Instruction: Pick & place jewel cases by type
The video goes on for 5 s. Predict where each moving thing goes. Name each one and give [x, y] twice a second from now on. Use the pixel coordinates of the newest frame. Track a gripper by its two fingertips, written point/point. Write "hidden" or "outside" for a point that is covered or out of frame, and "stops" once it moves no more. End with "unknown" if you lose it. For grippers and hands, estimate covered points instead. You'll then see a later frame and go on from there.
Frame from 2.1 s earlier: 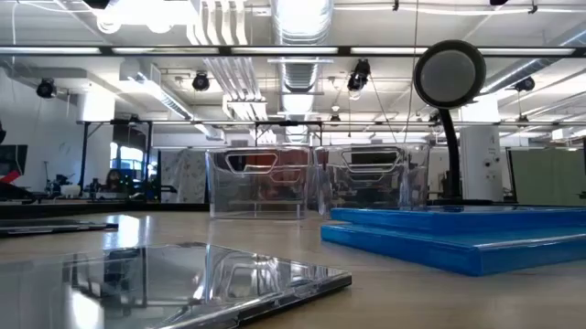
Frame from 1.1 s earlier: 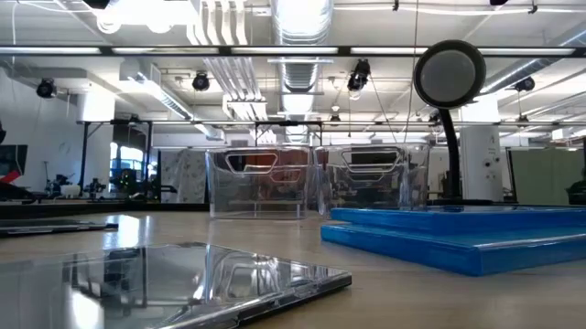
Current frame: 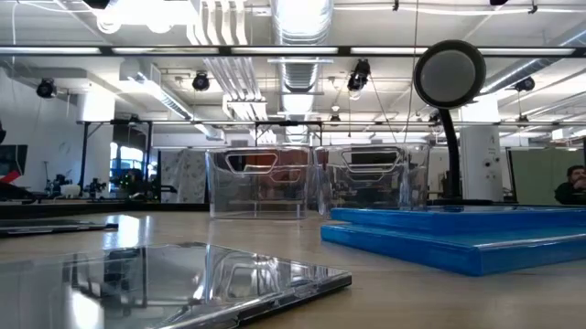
blue translucent case: [465, 218] [465, 218] [465, 218] [465, 218] [465, 218] [465, 218] [465, 218] [465, 218] [464, 218] [464, 218] [457, 194]
robot's left gripper: outside outside outside outside outside [193, 20]/[193, 20] [105, 74]/[101, 55] [126, 113]/[123, 92] [245, 135]/[251, 114] [339, 185]/[354, 164] [351, 213]/[367, 197]
robot's right gripper: outside outside outside outside/[392, 3] [483, 97]/[499, 114] [514, 126]/[530, 145] [511, 139]/[524, 158] [515, 169]/[533, 187] [509, 203]/[528, 218] [489, 207]/[505, 228] [458, 168]/[470, 195]

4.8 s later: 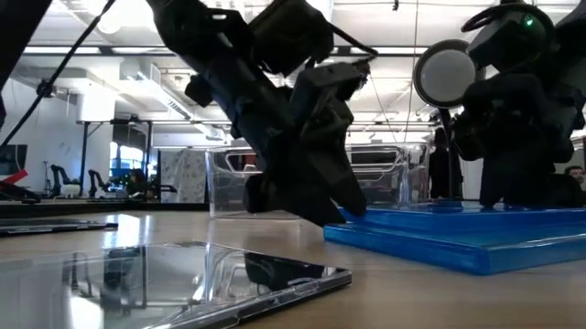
blue translucent case: [469, 218] [439, 159] [388, 98] [358, 131] [354, 165] [353, 185] [352, 214] stops
blue translucent case: [474, 241] [474, 241] [474, 241] [474, 241] [474, 241] [474, 241] [474, 241] [474, 241] [474, 241] [483, 242] [476, 217]
clear plastic bin: [258, 183] [258, 183] [258, 183] [230, 183] [216, 182] stops
clear plastic bin: [372, 181] [372, 181] [372, 181] [345, 178] [348, 179] stops
robot's left gripper: [355, 215]/[372, 196] [335, 204]/[350, 191] [229, 125]/[240, 113] [204, 90]/[216, 76] [192, 104]/[204, 90] [188, 111]/[199, 100] [181, 122]/[190, 113] [193, 119]/[196, 103] [258, 159]/[266, 139] [335, 234]/[357, 220] [305, 284]/[325, 277]
robot's right gripper: [481, 206]/[497, 229] [444, 116]/[449, 135] [388, 61]/[389, 64] [363, 112]/[364, 114] [352, 133]/[352, 136] [341, 135]/[345, 133] [366, 104]/[379, 107] [465, 154]/[492, 167] [493, 210]/[508, 223] [482, 208]/[495, 237] [489, 135]/[494, 185]

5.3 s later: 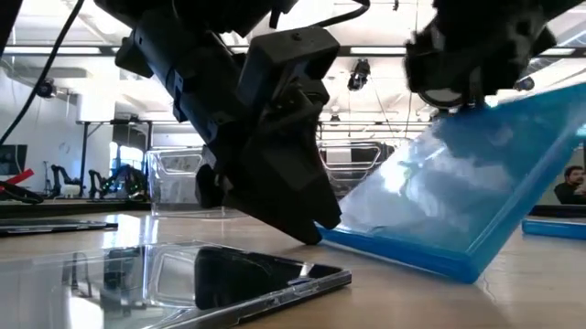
blue translucent case: [352, 215] [352, 215] [352, 215] [346, 215] [323, 216] [312, 217] stops
blue translucent case: [462, 183] [472, 194] [415, 155] [362, 131] [333, 166] [318, 193] [312, 206] stops
blue translucent case: [568, 229] [568, 229] [568, 229] [568, 229] [568, 229] [568, 229] [568, 229] [568, 229] [552, 231] [489, 239] [476, 241]
clear plastic bin: [350, 180] [350, 180] [350, 180] [345, 180] [324, 179] [313, 179] stops
robot's left gripper: [307, 281]/[327, 275] [305, 274]/[325, 268] [175, 177]/[185, 174] [149, 171]/[162, 163] [162, 164]/[176, 157] [157, 175]/[170, 171] [180, 172]/[194, 164] [192, 170]/[204, 161] [191, 171]/[203, 160] [228, 172]/[242, 156] [263, 175]/[278, 160]
robot's right gripper: [430, 86]/[439, 143] [482, 148]/[488, 172] [387, 40]/[387, 41] [361, 105]/[361, 105] [321, 139]/[320, 143] [310, 126]/[313, 127] [416, 85]/[416, 101] outside outside [417, 138]/[444, 181] [455, 204]/[483, 226]

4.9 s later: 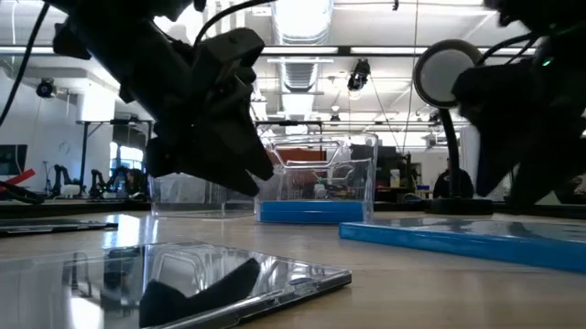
blue translucent case: [483, 239] [444, 250] [444, 250] [443, 233] [438, 162] [445, 148] [429, 116] [343, 72] [325, 138] [315, 179] [311, 196]
robot's left gripper: [261, 173]/[276, 158] [266, 188]/[281, 174] [310, 202]/[324, 189] [308, 227]/[321, 214] [295, 239]/[306, 227] [301, 234]/[312, 222] [194, 153]/[196, 138] [202, 74]/[212, 55] [195, 80]/[207, 60] [184, 101]/[195, 84] [151, 124]/[163, 113]
robot's right gripper: [477, 201]/[507, 218] [409, 178]/[433, 213] outside [526, 237]/outside [406, 108]/[439, 152] [424, 135]/[447, 162] [433, 59]/[434, 64] [349, 66]/[350, 68] [339, 113]/[339, 115] [321, 136]/[322, 142] [305, 84]/[316, 98]

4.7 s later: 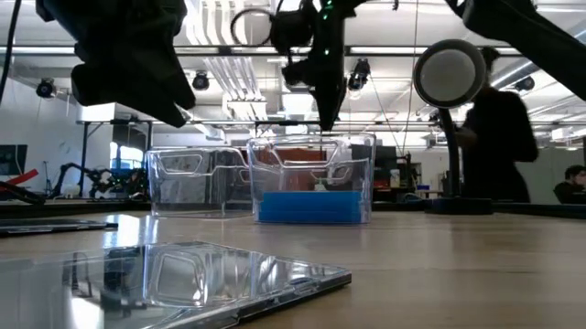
clear and black CD jewel case: [156, 285] [156, 285] [156, 285] [156, 285] [169, 280] [184, 271] [167, 254] [153, 188] [150, 194] [178, 188] [205, 182]
robot's left gripper: [181, 107]/[192, 91] [96, 149]/[103, 137] outside outside outside [12, 321]/outside outside outside outside outside [92, 284]/[89, 288]
robot's right gripper: [324, 130]/[328, 130] [321, 68]/[329, 92] [417, 83]/[413, 117] [353, 126]/[366, 169] [305, 192]/[326, 237] [289, 208]/[325, 253] [278, 136]/[299, 198] [243, 45]/[260, 119] [213, 64]/[247, 126] [212, 77]/[241, 132] [255, 129]/[257, 133]

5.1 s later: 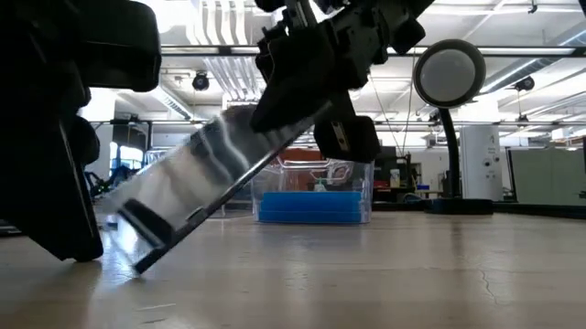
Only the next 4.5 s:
blue translucent case: [309, 217] [309, 217] [309, 217] [311, 217] [323, 218] [323, 218] [323, 218] [323, 218] [320, 218] [310, 218]
blue translucent case: [310, 207] [310, 207] [310, 207] [312, 207] [323, 207] [323, 207] [323, 207] [323, 207] [320, 207] [311, 207]
blue translucent case: [311, 196] [311, 196] [311, 196] [313, 196] [323, 196] [323, 196] [323, 196] [323, 196] [320, 196] [313, 196]
clear and black CD jewel case: [211, 181] [222, 140] [230, 114] [232, 147] [246, 174] [229, 211] [229, 211] [229, 211] [227, 211] [223, 212]
clear and black CD jewel case: [48, 227] [48, 227] [48, 227] [48, 227] [48, 227] [49, 227] [55, 228] [62, 229] [72, 230] [88, 230]
clear plastic bin: [214, 182] [214, 182] [215, 182] [218, 182] [227, 182] [227, 182] [227, 182] [227, 182] [225, 182] [221, 182]
clear plastic bin: [311, 179] [311, 179] [311, 179] [313, 179] [325, 179] [325, 179] [325, 179] [325, 179] [322, 179] [315, 179]
robot's left gripper: [89, 248]/[85, 243] [14, 89]/[20, 59] [92, 69]/[108, 40] [100, 79]/[116, 54] [100, 86]/[116, 61] [97, 87]/[113, 61] outside [11, 220]/[34, 220] [139, 186]/[161, 169] [52, 165]/[73, 167]
robot's right gripper: [257, 125]/[258, 126] [251, 32]/[251, 32] [244, 114]/[245, 114] [256, 129]/[256, 129] [249, 119]/[253, 124] [249, 124]/[257, 131] [268, 81]/[269, 98] [318, 108]/[319, 116] [391, 108]/[398, 121] [330, 128]/[341, 146]

